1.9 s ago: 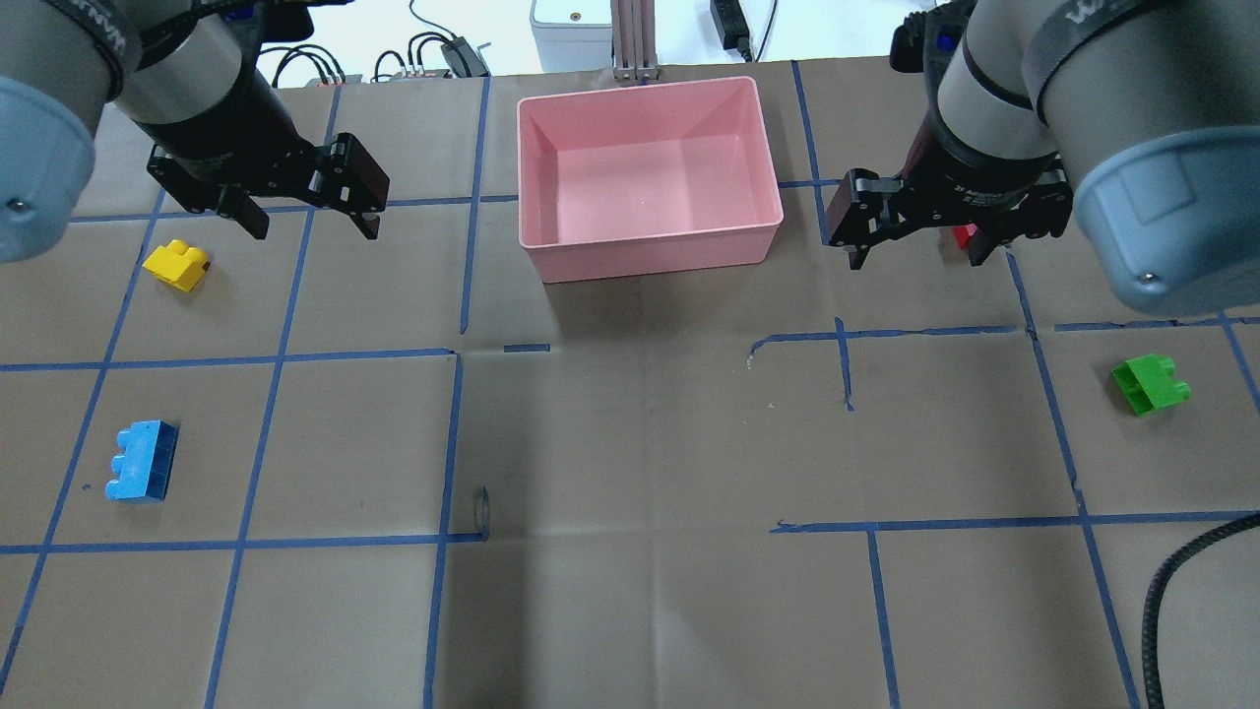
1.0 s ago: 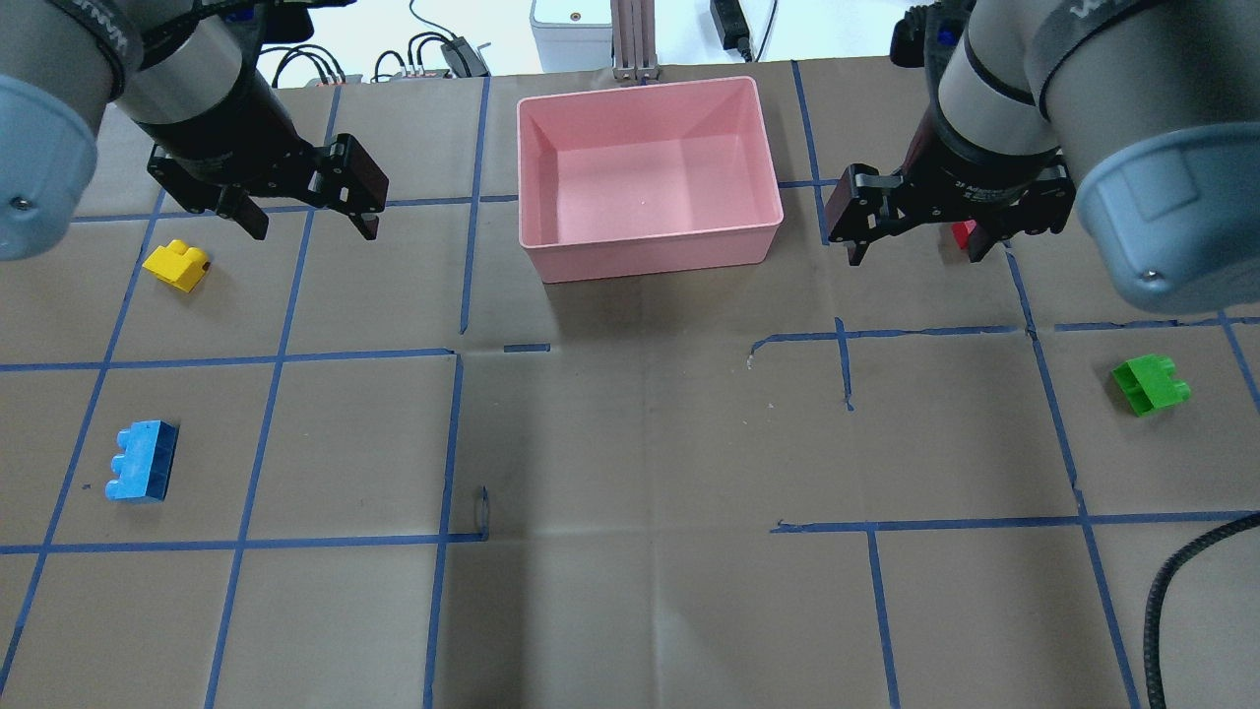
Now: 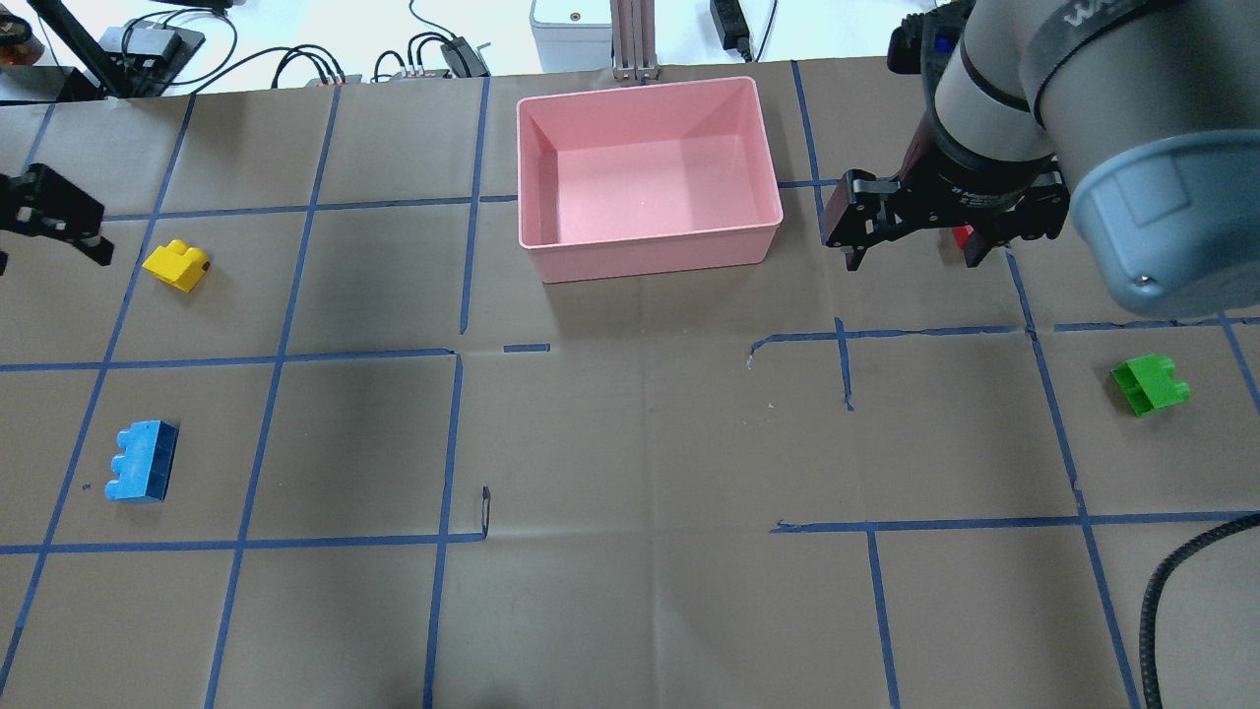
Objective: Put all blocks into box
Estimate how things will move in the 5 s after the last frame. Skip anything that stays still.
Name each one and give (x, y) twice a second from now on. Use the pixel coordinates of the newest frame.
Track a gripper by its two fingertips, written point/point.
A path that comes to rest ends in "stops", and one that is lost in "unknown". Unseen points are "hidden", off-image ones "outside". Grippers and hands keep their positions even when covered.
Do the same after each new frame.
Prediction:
blue block: (142, 461) (142, 461) (142, 461) (142, 461) (141, 461) (141, 462) (140, 463) (112, 442) (43, 373) (73, 247) (297, 148)
green block: (1150, 384) (1150, 384) (1150, 384) (1150, 384) (1150, 384) (1150, 384) (1150, 384) (1150, 384) (1152, 384) (1154, 382) (1121, 312)
robot's left gripper: (18, 273)/(113, 264) outside/(12, 353) outside/(67, 393) (75, 435)/(142, 432) (104, 449)/(167, 445) (121, 456)/(180, 452) (130, 457)/(178, 454) (107, 437)/(150, 435) (26, 353)/(73, 350) (85, 228)/(136, 222) (276, 104)/(329, 97)
robot's right gripper: (856, 260)/(964, 257) (868, 258)/(976, 252) (988, 245)/(1096, 232) (1178, 247)/outside (1168, 270)/(1255, 250) (1154, 339)/(1230, 321) (1139, 366)/(1211, 350) (1119, 382)/(1187, 367) (1125, 383)/(1172, 373) (1131, 380)/(1177, 370) (1160, 338)/(1207, 329)

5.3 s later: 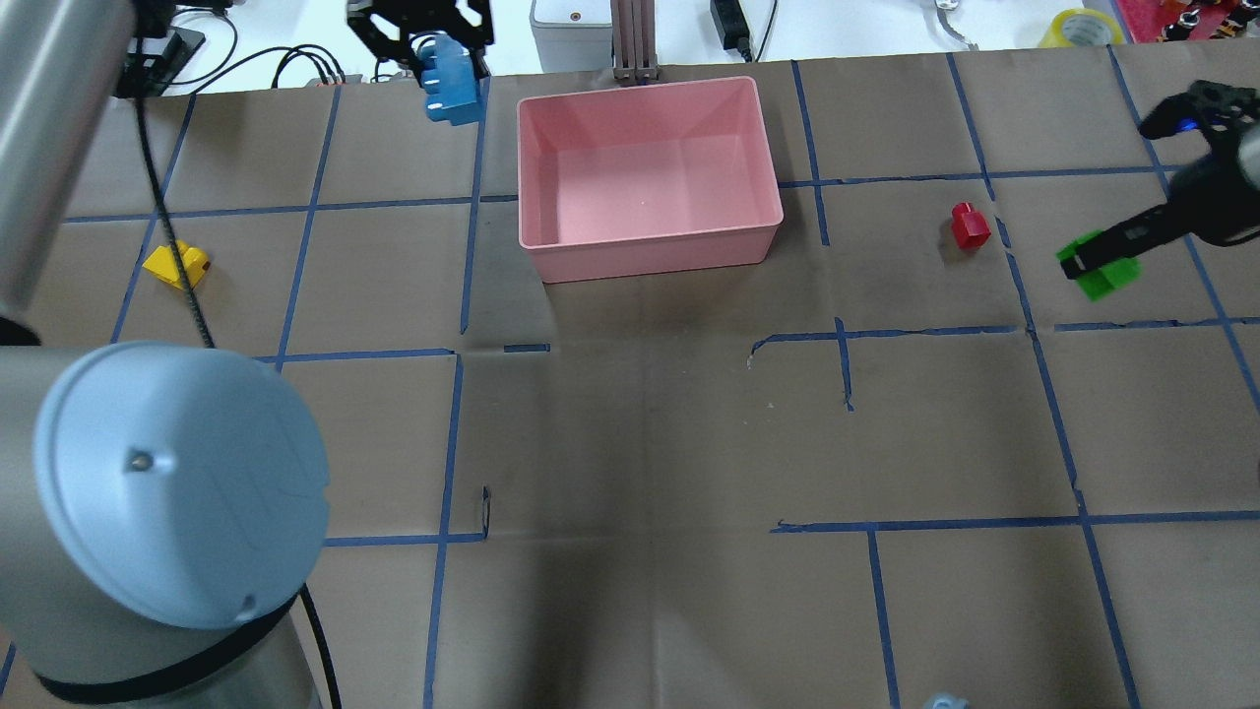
blue block: (451, 81) (527, 117) (585, 157) (593, 195) stops
green block: (1099, 264) (887, 180) (719, 142) (673, 202) (658, 205) stops
red block: (969, 226) (969, 226) (969, 226) (969, 226) (969, 226) (969, 226) (969, 226) (969, 226) (969, 226) (977, 221) (992, 177)
robot's left gripper: (433, 85)/(484, 76) (552, 135)/(597, 125) (535, 128)/(598, 114) (387, 78)/(461, 62) (184, 111)/(258, 104) (87, 143)/(161, 138) (9, 186)/(90, 167) outside/(72, 180) (33, 230)/(94, 183) (99, 262)/(147, 214) (140, 283)/(180, 234)
robot's right gripper: (1070, 267)/(1109, 254) (821, 165)/(846, 140) (681, 127)/(705, 103) (664, 133)/(701, 98) (793, 131)/(838, 101) (963, 192)/(1025, 172) (960, 217)/(1020, 206) (949, 233)/(1004, 224) (953, 228)/(996, 221) (965, 221)/(988, 217) (972, 180)/(997, 176)

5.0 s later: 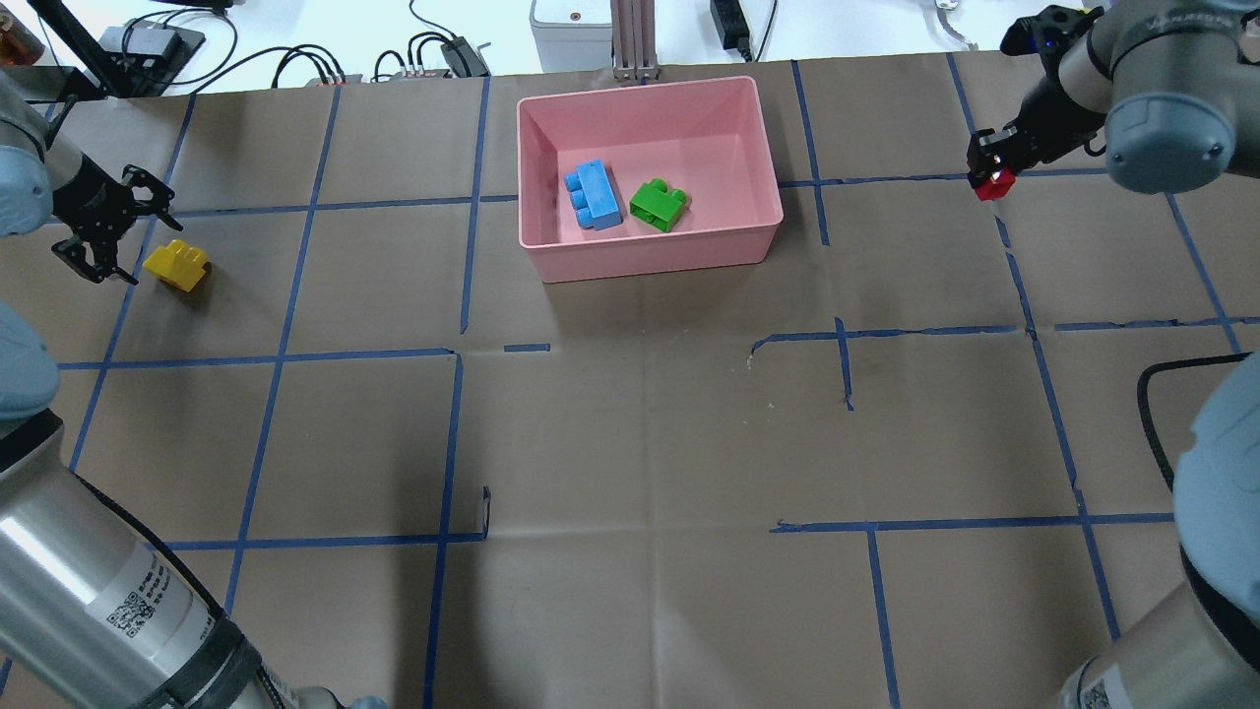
red block: (992, 177) (835, 160) (731, 157) (668, 204) hidden hidden hidden hidden hidden hidden hidden
yellow block: (177, 266) (177, 266) (175, 266) (174, 267) (170, 258) (148, 228) (199, 185) (342, 143) (484, 132) (557, 156) (585, 159)
robot's left gripper: (140, 283)/(180, 234) (155, 296)/(194, 246) (162, 300)/(199, 251) (167, 296)/(200, 252) (172, 281)/(195, 249) (140, 241)/(169, 208) (152, 167)/(196, 144) (321, 130)/(369, 118) (483, 142)/(529, 138) (547, 165)/(589, 162) (566, 147)/(614, 143)
robot's right gripper: (972, 180)/(997, 176) (832, 155)/(856, 151) (695, 156)/(719, 155) (665, 161)/(713, 164) (691, 192)/(758, 202) (798, 177)/(879, 185) (835, 167)/(936, 168) (791, 195)/(899, 184) (797, 196)/(906, 186) (819, 198)/(929, 190) (822, 197)/(933, 190)

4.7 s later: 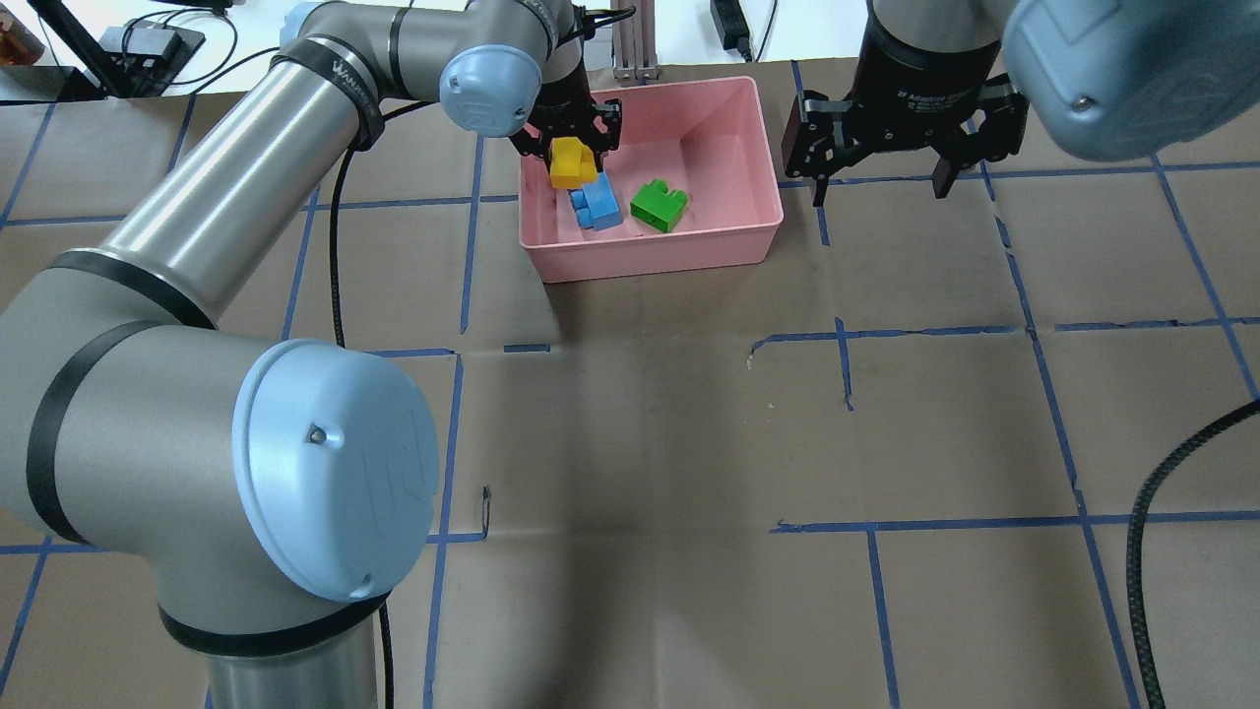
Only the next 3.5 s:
yellow block: (571, 162) (592, 158) (624, 152) stops
robot's left gripper: (557, 167)/(599, 164) (560, 135)/(620, 130) (522, 132)/(597, 128) (426, 184)/(507, 182) (309, 232)/(400, 232) (310, 249)/(407, 248) (318, 251)/(416, 250) (304, 241)/(403, 239)

